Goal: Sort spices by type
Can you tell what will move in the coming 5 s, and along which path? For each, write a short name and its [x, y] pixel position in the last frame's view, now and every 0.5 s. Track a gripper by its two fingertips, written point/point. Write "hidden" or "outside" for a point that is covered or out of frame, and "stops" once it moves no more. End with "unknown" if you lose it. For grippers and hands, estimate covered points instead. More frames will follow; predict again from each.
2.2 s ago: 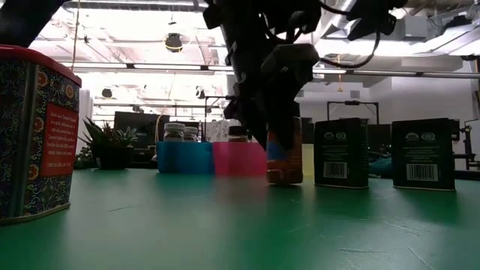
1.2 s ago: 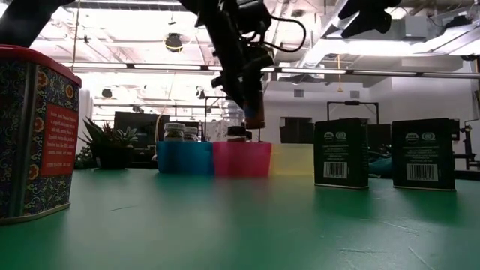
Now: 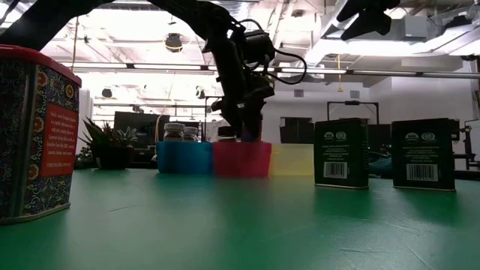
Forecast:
robot's left gripper: [244, 137]/[254, 136] [250, 121]/[261, 120] [287, 84]/[294, 73] [331, 63]/[336, 40] [330, 96]/[333, 79] [323, 95]/[333, 78] [258, 63]/[261, 53] [155, 28]/[147, 8] outside outside outside
robot's right gripper: [337, 21]/[341, 40] [338, 22]/[341, 41] [362, 39]/[364, 55] [368, 46]/[375, 62] [368, 46]/[378, 63] [371, 42]/[379, 60] [352, 35]/[354, 54] [341, 44]/[341, 60] [328, 36]/[330, 54] stops

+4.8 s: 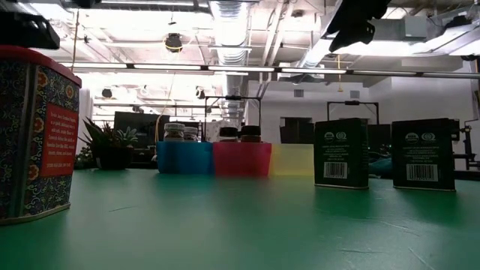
patterned tin with red lid: [26, 133] [33, 134] [40, 135] stops
robot's left gripper: outside [32, 119]/outside [82, 148]/[54, 145] [89, 115]/[78, 107] outside outside outside outside outside outside [48, 45]/outside
robot's right gripper: [327, 33]/[329, 52] [327, 33]/[329, 52] [327, 33]/[329, 52] [328, 34]/[328, 52] [322, 39]/[325, 55] [321, 44]/[324, 58] stops

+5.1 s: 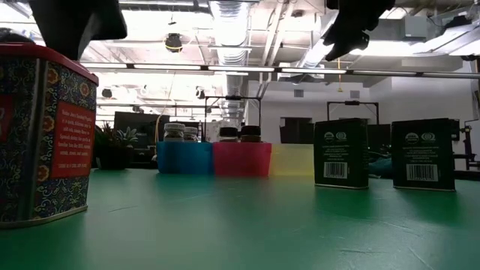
patterned tin with red lid: [40, 135] [40, 135] [41, 101] hidden hidden hidden hidden hidden hidden hidden hidden
robot's left gripper: [50, 57]/outside [45, 115]/outside [41, 109]/outside outside outside outside outside outside outside [42, 59]/[39, 49] [199, 85]/[213, 72]
robot's right gripper: [323, 46]/[326, 61] [324, 47]/[326, 61] [324, 47]/[326, 61] [323, 46]/[325, 60] [318, 42]/[320, 56] [319, 43]/[321, 57] [319, 43]/[321, 57] [319, 43]/[321, 57] [319, 42]/[321, 57] [311, 41]/[314, 58] [334, 46]/[335, 62]

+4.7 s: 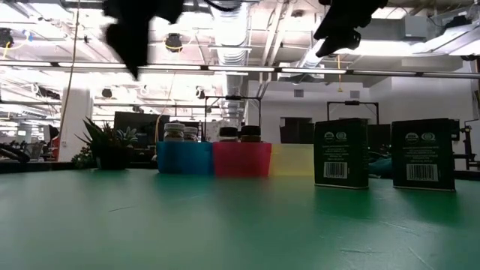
dark green spice tin: [423, 154] [423, 154] [423, 154] [423, 154] [423, 154] [423, 154] [423, 154] [423, 154] [423, 154] [423, 154] [397, 135]
robot's left gripper: [135, 79]/[141, 67] [214, 97]/[229, 85] [248, 83]/[264, 66] [257, 59]/[272, 44] [253, 69]/[270, 52] [257, 62]/[274, 45] [256, 64]/[273, 47] [243, 75]/[261, 58] [229, 53]/[245, 40] [206, 22]/[219, 7] [191, 25]/[204, 14]
robot's right gripper: [314, 40]/[316, 58] [340, 47]/[341, 63] [351, 44]/[351, 59] [361, 39]/[361, 54] [353, 63]/[353, 77] [345, 64]/[345, 79] [343, 70]/[343, 83] [388, 70]/[373, 92] [408, 107]/[402, 122] [422, 155]/[415, 155] [414, 137]/[410, 141]

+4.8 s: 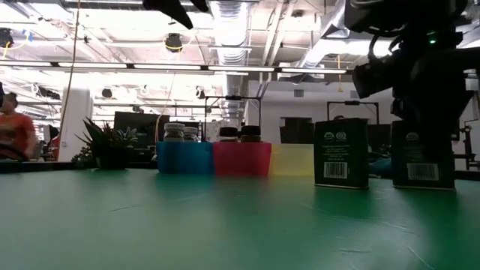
dark green spice tin: [423, 154] [359, 107] [305, 77] [290, 120] [288, 148] [291, 155] stops
robot's left gripper: [194, 26]/[206, 13] [192, 8]/outside [213, 33]/[230, 15] [187, 50]/[204, 38] [166, 41]/[181, 31] [166, 41]/[180, 31] [163, 45]/[178, 36] [170, 66]/[188, 55] [172, 39]/[186, 23] [150, 20]/outside [146, 22]/[153, 2]
robot's right gripper: [425, 162]/[419, 163] [357, 62]/[358, 75] [306, 84]/[307, 87] [289, 133]/[290, 133] [282, 138]/[286, 139] [277, 118]/[282, 120] [284, 66]/[285, 82] [311, 78]/[314, 91] [307, 112]/[322, 117] [327, 121]/[344, 124] [332, 111]/[350, 115]

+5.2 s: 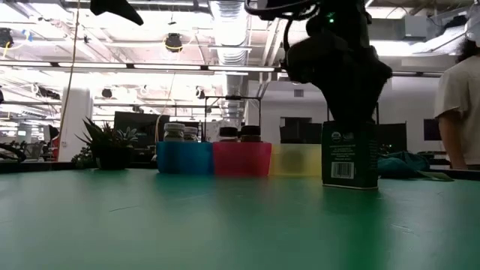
dark green spice tin: [349, 154] [345, 153] [308, 107] [300, 99] [301, 116] [299, 135] [298, 142] [297, 148] [295, 154] stops
robot's left gripper: [146, 22]/[153, 2] [144, 24]/[151, 5] [150, 31]/[157, 14] [158, 48]/[170, 36] [166, 47]/[181, 35] [166, 47]/[180, 35] [165, 47]/[180, 35] [165, 47]/[179, 35] [165, 47]/[179, 34] [165, 47]/[178, 34] [160, 42]/[170, 27]
robot's right gripper: [343, 134]/[361, 134] [330, 151]/[341, 152] [288, 88]/[298, 96] [296, 95]/[304, 97] [293, 113]/[300, 113] [293, 129]/[297, 129] [283, 125]/[285, 127] [280, 126]/[283, 127] [284, 137]/[285, 138] [279, 124]/[284, 124] [291, 91]/[295, 99]

